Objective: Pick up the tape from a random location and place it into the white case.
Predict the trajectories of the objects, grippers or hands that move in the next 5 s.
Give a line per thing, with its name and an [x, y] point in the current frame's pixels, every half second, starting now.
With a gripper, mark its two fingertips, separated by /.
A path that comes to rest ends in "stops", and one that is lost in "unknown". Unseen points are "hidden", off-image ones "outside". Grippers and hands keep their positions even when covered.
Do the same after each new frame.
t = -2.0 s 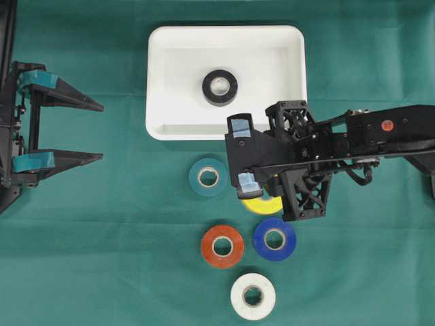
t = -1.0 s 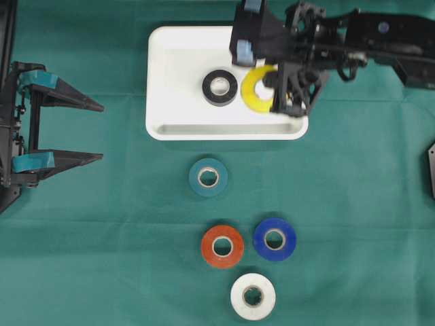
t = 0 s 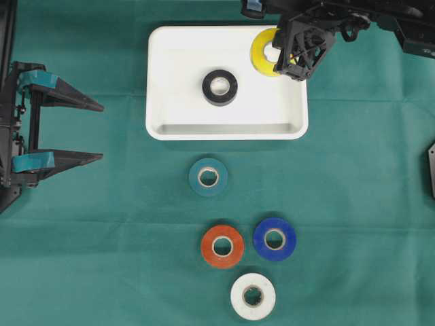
yellow tape roll: [273, 52] [273, 52] [273, 52] [273, 57] [265, 79] [268, 78] [268, 78] [268, 79] [268, 79] [268, 79] hidden
robot's right gripper: [270, 42]/[277, 26] [270, 42]/[277, 26] [270, 42]/[277, 25] [270, 47]/[276, 31] [261, 71]/[266, 56] [264, 71]/[270, 57] [263, 71]/[269, 57] [258, 82]/[273, 46] [260, 72]/[276, 35] [262, 63]/[279, 23] [240, 131]/[246, 86]

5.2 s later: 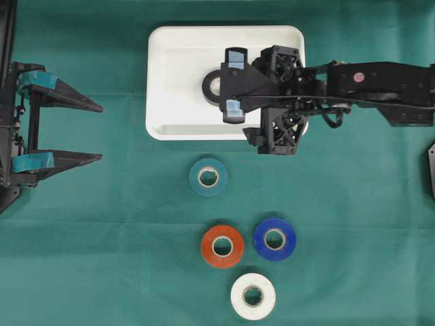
robot's left gripper: [102, 107]/[100, 162] [100, 108]/[98, 162] [100, 108]/[98, 162] [101, 108]/[98, 162] [101, 109]/[98, 163] [101, 109]/[99, 163] [98, 168]/[80, 223] [124, 182]/[105, 238] [194, 198]/[178, 255] [239, 205]/[224, 262] [247, 210]/[232, 265]
robot's right gripper: [240, 133]/[246, 88] [277, 132]/[282, 83] [331, 138]/[335, 86] [338, 153]/[340, 105] stops

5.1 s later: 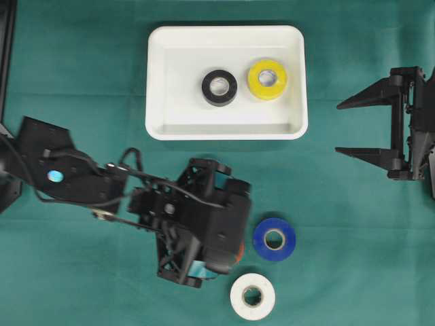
red tape roll: [222, 247] [222, 247] [222, 247] [222, 247] [222, 247] [222, 247] [222, 247] [219, 246] [216, 246] [213, 246] [206, 248]
robot's left gripper: [247, 211]/[232, 266] [243, 224]/[227, 275] [243, 219]/[228, 271] [242, 218]/[227, 269] [239, 216]/[226, 263] [233, 216]/[222, 259] [231, 214]/[221, 253] [222, 229]/[220, 238] [222, 228]/[219, 238] [222, 225]/[219, 235] [219, 221]/[216, 232]

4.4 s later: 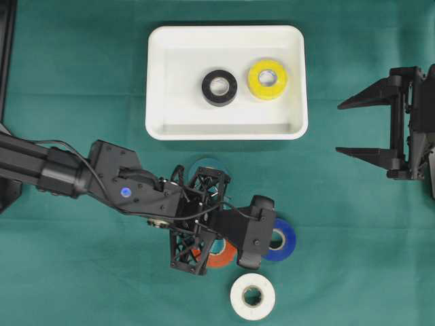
red tape roll: [214, 246] [207, 248] [199, 249] [194, 249] [194, 249] [193, 207] [190, 139] [187, 92] [184, 78] [181, 64] [181, 64]
robot's left gripper: [223, 226]/[220, 236] [219, 221]/[216, 232] [211, 220]/[208, 233] [208, 218]/[204, 231] [208, 218]/[204, 231] [211, 210]/[207, 223] [201, 126]/[200, 138] [180, 54]/[183, 65] [177, 40]/[180, 51] stops

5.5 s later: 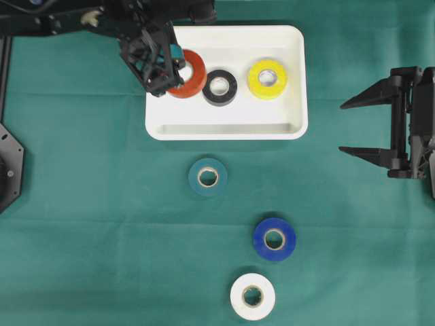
red tape roll: [184, 73] [185, 83] stops
robot's left gripper: [179, 52]/[182, 62] [180, 65]/[183, 73] [177, 67]/[180, 76] [176, 63]/[183, 79] [171, 55]/[184, 91] [171, 54]/[184, 90] [169, 39]/[184, 78] [181, 66]/[190, 107] [197, 114]/[197, 159] [187, 109]/[187, 155] [166, 99]/[166, 149]
robot's right gripper: [341, 152]/[344, 104] [341, 152]/[344, 104] [340, 153]/[343, 105] [340, 153]/[343, 105] [340, 153]/[343, 105] [340, 153]/[343, 105] [340, 151]/[343, 104] [340, 151]/[343, 104] [340, 151]/[343, 104] [342, 149]/[345, 101] [350, 145]/[354, 95]

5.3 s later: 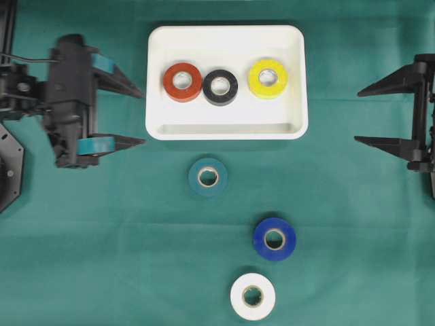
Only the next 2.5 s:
robot's left gripper: [143, 93]/[143, 145] [112, 87]/[112, 142] [99, 91]/[100, 145] [100, 101]/[100, 152] stops

